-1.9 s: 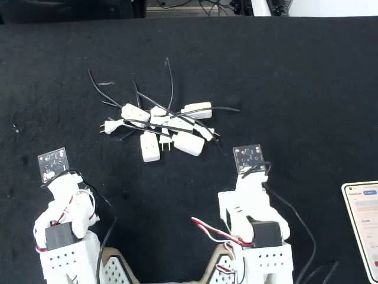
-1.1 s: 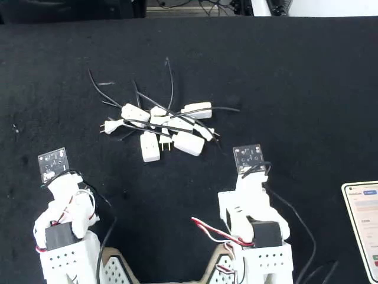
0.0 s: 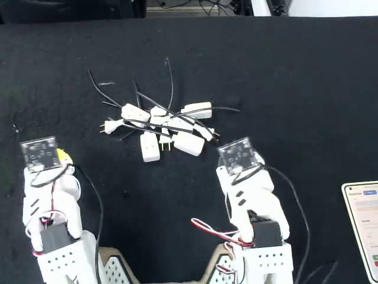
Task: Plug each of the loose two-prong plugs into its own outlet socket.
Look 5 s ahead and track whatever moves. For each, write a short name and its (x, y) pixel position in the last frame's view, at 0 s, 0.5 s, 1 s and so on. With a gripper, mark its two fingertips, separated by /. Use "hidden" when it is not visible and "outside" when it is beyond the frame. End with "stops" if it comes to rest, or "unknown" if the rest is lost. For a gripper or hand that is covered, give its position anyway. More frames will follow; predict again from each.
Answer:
white outlet socket with black cord: (135, 114) (135, 114) (135, 114) (135, 114) (135, 114) (135, 114) (132, 113) (118, 115) (98, 119) (78, 123) (78, 123)
white outlet socket with black cord: (150, 146) (150, 146) (150, 146) (150, 146) (150, 146) (150, 146) (142, 147) (126, 152) (106, 160) (86, 168) (86, 168)
white two-prong plug with black cord: (112, 125) (112, 125) (112, 125) (112, 125) (112, 125) (112, 125) hidden hidden hidden (78, 143) (78, 143)
left gripper: (60, 149)/(50, 153) (39, 128)/(17, 137) (65, 132)/(39, 140) (121, 153)/(96, 157) (153, 146)/(130, 151) (158, 148)/(139, 151) (152, 148)/(133, 149) (159, 143)/(137, 144) (174, 135)/(150, 137) (190, 127)/(163, 130) (210, 121)/(182, 127)
right gripper: (226, 155)/(246, 151) (280, 152)/(298, 148) (270, 147)/(290, 143) (218, 141)/(241, 135) (211, 151)/(232, 150) (226, 150)/(245, 153) (227, 149)/(247, 154) (233, 148)/(252, 154) (243, 145)/(262, 155) (254, 142)/(272, 155) (265, 142)/(284, 158)

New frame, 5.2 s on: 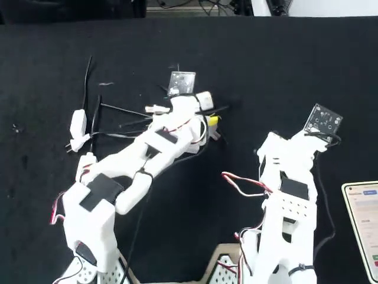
white outlet socket with black cord: (78, 123) (77, 123) hidden hidden hidden hidden (56, 131) stops
white outlet socket with black cord: (185, 143) (171, 159) (158, 166) (155, 170) stops
white outlet socket with black cord: hidden hidden (168, 120) (168, 120) (168, 120) (168, 120) (168, 120) (168, 120) (168, 120) (163, 125) (150, 132)
white two-prong plug with black cord: (78, 143) (64, 146) hidden hidden hidden (64, 147) (63, 148) (63, 148) (63, 148) (63, 148) (56, 150)
white two-prong plug with black cord: (211, 133) (204, 131) stops
white two-prong plug with black cord: (158, 120) hidden (132, 127) (132, 127) (132, 127) (132, 127) (132, 127) (132, 127) hidden (125, 126) hidden
left gripper: (219, 119)/(189, 125) (185, 141)/(165, 137) (131, 125)/(112, 125) (129, 96)/(107, 104) (137, 100)/(110, 100) (123, 105)/(100, 105) (110, 107)/(89, 107) (162, 108)/(142, 107) (194, 109)/(173, 107) (195, 119)/(174, 116) (179, 128)/(161, 124)
right gripper: (269, 143)/(288, 159) (269, 143)/(288, 159) (269, 143)/(288, 159) (268, 142)/(287, 158) (267, 141)/(286, 157) (263, 141)/(283, 157) (256, 139)/(276, 154) (258, 139)/(277, 153) (263, 139)/(282, 155) stops

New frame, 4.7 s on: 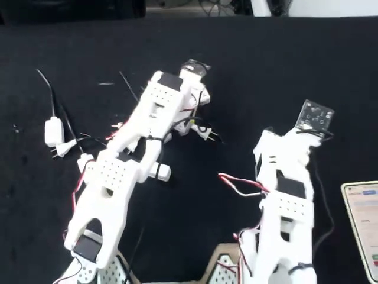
white outlet socket with black cord: (54, 131) (54, 131) (54, 131) hidden (47, 133) (47, 133) (47, 133) (47, 133) (47, 133) (42, 135) (37, 138)
white outlet socket with black cord: (89, 169) hidden hidden (82, 172) (81, 172) hidden hidden hidden hidden hidden hidden
white outlet socket with black cord: (155, 170) (153, 168) (148, 168) (135, 169) stops
white outlet socket with black cord: (161, 129) (144, 135) (126, 140) (112, 143) (112, 143) (112, 143) (112, 143) (112, 143) hidden hidden hidden
white two-prong plug with black cord: (63, 148) (51, 151) (37, 155) (20, 162) stops
white two-prong plug with black cord: (204, 131) (203, 132) (203, 132) (203, 132) (202, 132) (202, 131) (201, 130) (201, 131) (203, 131) (183, 138) (163, 144)
white two-prong plug with black cord: hidden hidden (156, 106) (156, 106) (156, 106) (157, 106) (157, 105) (157, 106) (156, 107) (149, 110) (143, 113)
white two-prong plug with black cord: (125, 126) hidden hidden hidden hidden hidden (70, 133) (70, 133) (70, 132) (66, 135) (62, 138)
white two-prong plug with black cord: (133, 141) (122, 143) (108, 146) (93, 149) stops
left gripper: (191, 126)/(172, 121) (171, 130)/(154, 126) (146, 130)/(132, 128) (114, 115)/(100, 116) (136, 93)/(109, 105) (143, 94)/(123, 101) (151, 95)/(138, 97) (155, 84)/(136, 92) (160, 92)/(145, 96) (137, 90)/(124, 93) (114, 87)/(103, 89)

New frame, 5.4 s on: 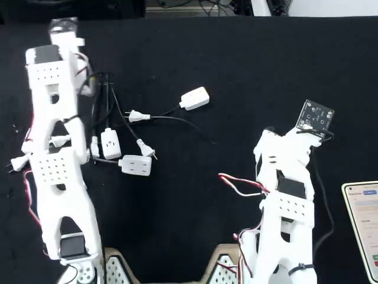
white outlet socket with black cord: (34, 140) (34, 140) (34, 140) (34, 140) (34, 140) hidden hidden (27, 143) (27, 143) (27, 143) hidden
white outlet socket with black cord: (110, 143) (110, 143) (110, 143) (110, 143) (110, 142) (108, 138) (105, 134) stops
white outlet socket with black cord: (194, 99) (194, 99) (194, 99) (194, 99) (194, 99) (194, 99) (194, 99) (194, 99) (194, 99) (194, 99) (166, 104)
white two-prong plug with black cord: (146, 150) (146, 150) (145, 149) (142, 148) (140, 147) (129, 138) (119, 129) stops
white two-prong plug with black cord: (138, 116) (138, 116) (134, 115) (128, 114) (122, 113) (96, 103) (73, 93) hidden hidden (77, 93) (76, 95)
white two-prong plug with black cord: (59, 141) (59, 141) (59, 141) (58, 141) (58, 141) (54, 140) stops
left gripper: (96, 85)/(86, 86) (128, 103)/(135, 102) (139, 109)/(147, 110) (135, 108)/(135, 112) (132, 107)/(122, 113) (101, 106)/(91, 112) (84, 102)/(73, 108) (115, 93)/(96, 101) (124, 106)/(110, 109) (132, 118)/(123, 118) (112, 128)/(104, 129)

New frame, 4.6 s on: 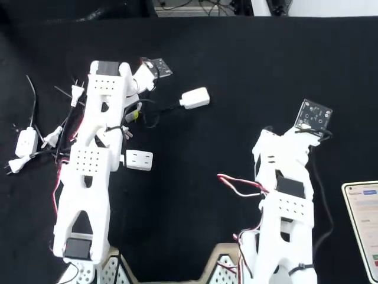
white outlet socket with black cord: (71, 179) (71, 179) (71, 179) (71, 179) hidden hidden hidden hidden hidden hidden (31, 199)
white outlet socket with black cord: (136, 160) (136, 160) (136, 160) (136, 160) (136, 160) (136, 160) (136, 160) (111, 149) (85, 139) (65, 133) (63, 134)
white outlet socket with black cord: (194, 99) (159, 106) (123, 113) (88, 120) hidden hidden hidden hidden hidden (93, 170) (93, 170)
white two-prong plug with black cord: (119, 129) (119, 129) (119, 129) (119, 129) (119, 129) (119, 129) (119, 129) (109, 122) (98, 115) (87, 109) (85, 108)
white two-prong plug with black cord: (77, 93) (75, 95) (74, 97) (73, 99) (73, 99) (73, 99) (73, 99) (59, 97) (46, 95) hidden hidden
left gripper: (134, 120)/(126, 120) (107, 130)/(99, 132) (79, 141)/(72, 143) (51, 151)/(45, 154) (96, 151)/(82, 169) (106, 179)/(93, 182) (142, 173)/(127, 177) (119, 153)/(102, 157) (97, 134)/(77, 137) (71, 126)/(52, 129) (71, 154)/(52, 156)

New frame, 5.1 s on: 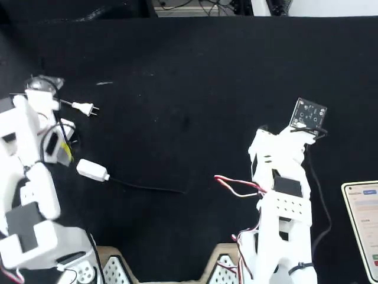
white outlet socket with black cord: (93, 170) (93, 170) (93, 170) (92, 174) (89, 185) (88, 188) (88, 187) (88, 187) (88, 189) (84, 188) (81, 184)
left gripper: (73, 160)/(54, 162) (90, 194)/(71, 196) (108, 166)/(89, 171) (112, 158)/(92, 163) (98, 173)/(81, 177) (80, 191)/(98, 179) (76, 191)/(101, 175) (77, 186)/(99, 169) (76, 191)/(99, 173) (82, 203)/(104, 186) (86, 206)/(105, 188)

